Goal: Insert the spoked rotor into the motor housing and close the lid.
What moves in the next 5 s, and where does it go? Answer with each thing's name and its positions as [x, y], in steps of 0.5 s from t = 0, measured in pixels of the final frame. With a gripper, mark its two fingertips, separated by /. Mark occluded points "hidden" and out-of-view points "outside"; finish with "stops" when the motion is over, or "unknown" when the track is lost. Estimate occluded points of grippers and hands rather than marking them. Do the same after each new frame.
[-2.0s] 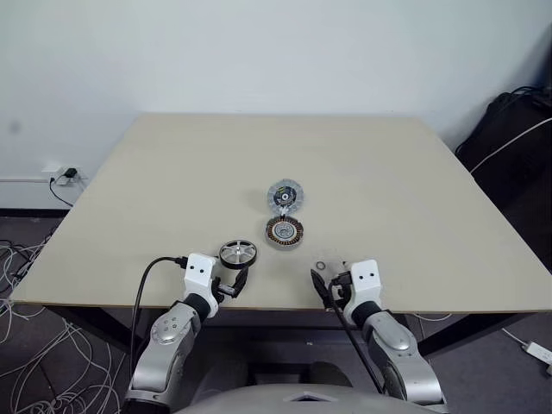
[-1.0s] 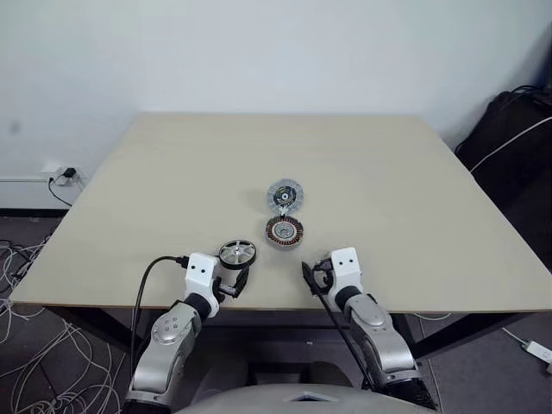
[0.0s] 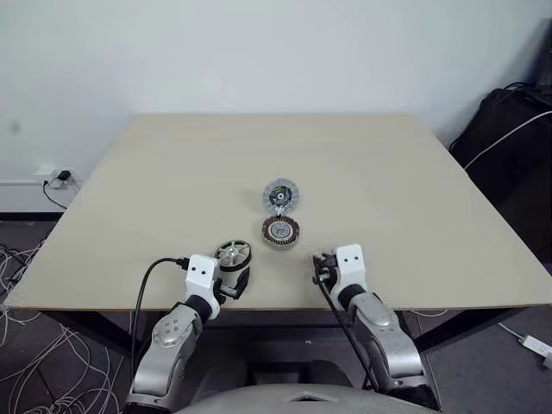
right gripper: [314, 256]/[322, 254] [281, 232]/[285, 229] [272, 229]/[276, 226] [271, 229]/[275, 226] [270, 227]/[275, 225] [270, 227]/[274, 224] [267, 218]/[271, 216] [254, 219]/[258, 216] [259, 221]/[264, 219] [268, 222]/[272, 220] [272, 224]/[276, 222]

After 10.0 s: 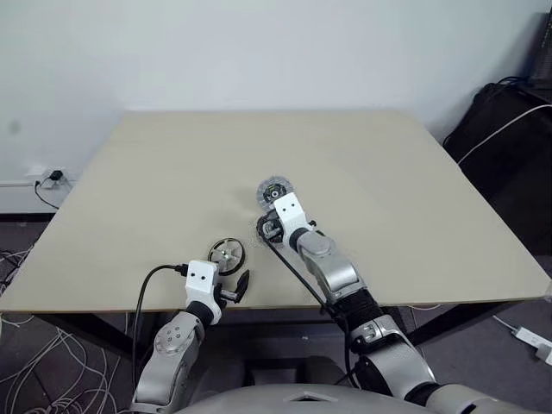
spoked rotor: [227, 257] [227, 257] [227, 257] [227, 257] [227, 257] [227, 257] [228, 256] [230, 254] [235, 254] [243, 254] [245, 253]
round lid with circuit board: [275, 193] [275, 193] [275, 193] [275, 193] [275, 193] [276, 193] [277, 193] [280, 193] [286, 194] stops
left gripper: [211, 266]/[248, 269] [211, 265]/[249, 269] [211, 265]/[249, 268] [211, 264]/[249, 268] [210, 264]/[247, 266] [205, 258]/[238, 257] [200, 252]/[229, 248] [207, 251]/[230, 242] [229, 247]/[235, 240] [236, 245]/[240, 238] [238, 251]/[239, 245]
right gripper: [268, 219]/[273, 216] [269, 220]/[273, 218] [269, 218]/[273, 216] [268, 213]/[273, 211] [271, 219]/[276, 216] [279, 223]/[284, 219] [286, 227]/[292, 223] [299, 258]/[303, 256] stops

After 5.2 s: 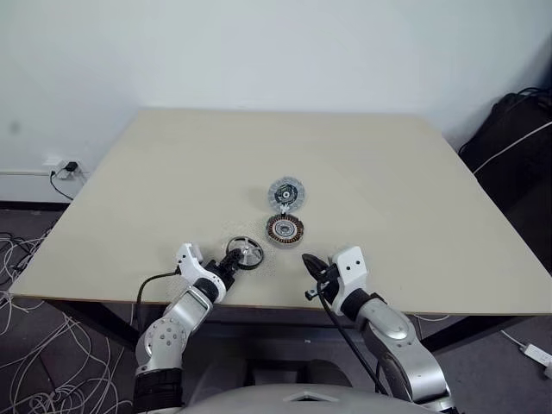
spoked rotor: [245, 253] [248, 237] [273, 210] [299, 199] [295, 209] [290, 219] [287, 225] [285, 225] [279, 226] [274, 228] [274, 228]
left gripper: [238, 254]/[239, 249] [241, 238]/[242, 233] [263, 210]/[265, 205] [289, 197]/[291, 191] [286, 206]/[287, 200] [283, 215]/[283, 209] [281, 220]/[281, 215] [282, 218]/[283, 211] [277, 222]/[278, 215] [263, 238]/[264, 233] [245, 235]/[251, 235]
right gripper: [302, 255]/[305, 254] [303, 255]/[306, 253] [305, 256]/[309, 253] [306, 256]/[310, 254] [307, 256]/[310, 254] [308, 256]/[311, 254] [309, 255]/[312, 254] [309, 255]/[313, 254] [309, 255]/[312, 253] [307, 252]/[309, 250] [300, 244]/[303, 242]

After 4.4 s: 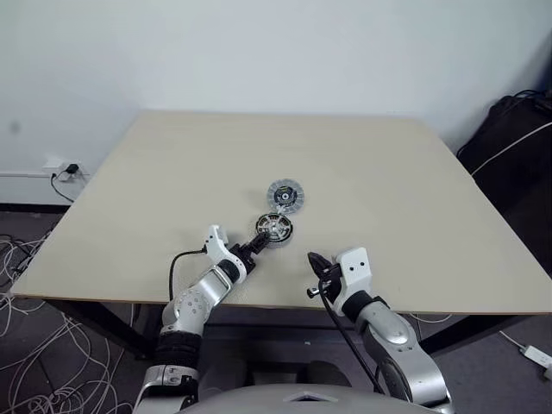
left gripper: [267, 239]/[267, 233] [249, 236]/[254, 235] [236, 236]/[244, 238] [244, 246]/[247, 246] [245, 242]/[248, 243] [249, 241]/[251, 241] [250, 240]/[252, 241] [251, 239]/[254, 240] [251, 241]/[254, 242] [246, 244]/[249, 245] [241, 247]/[244, 248]
right gripper: [308, 254]/[310, 252] [301, 245]/[304, 244] [294, 237]/[298, 235] [287, 229]/[290, 227] [281, 225]/[284, 222] [275, 221]/[279, 219] [273, 224]/[276, 221] [268, 218]/[271, 215] [273, 223]/[276, 221] [269, 230]/[272, 221] [265, 236]/[269, 222]

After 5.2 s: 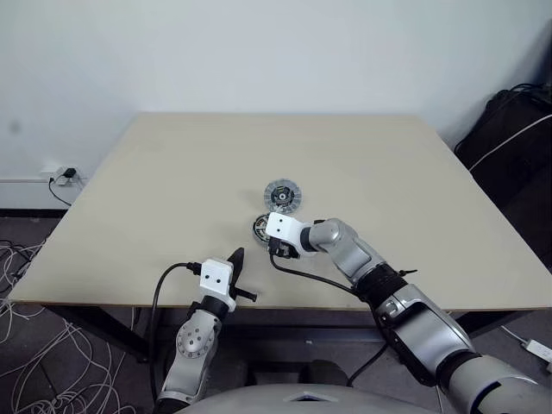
spoked rotor: [271, 228] [282, 239] [294, 250] stops
motor housing with copper coils: [271, 230] [282, 242] [293, 253] stops
round lid with circuit board: [282, 196] [301, 209] [319, 223] [330, 231] [329, 232] [329, 234] [329, 235] [330, 235] [330, 235] [336, 241] [334, 245]
right gripper: [265, 236]/[269, 221] [276, 248]/[282, 232] [288, 260]/[296, 243] [290, 263]/[299, 247] [280, 254]/[290, 241] [292, 259]/[299, 243] [299, 271]/[304, 252] [292, 274]/[297, 258] [291, 269]/[296, 252] [292, 265]/[298, 248] [287, 235]/[294, 224]

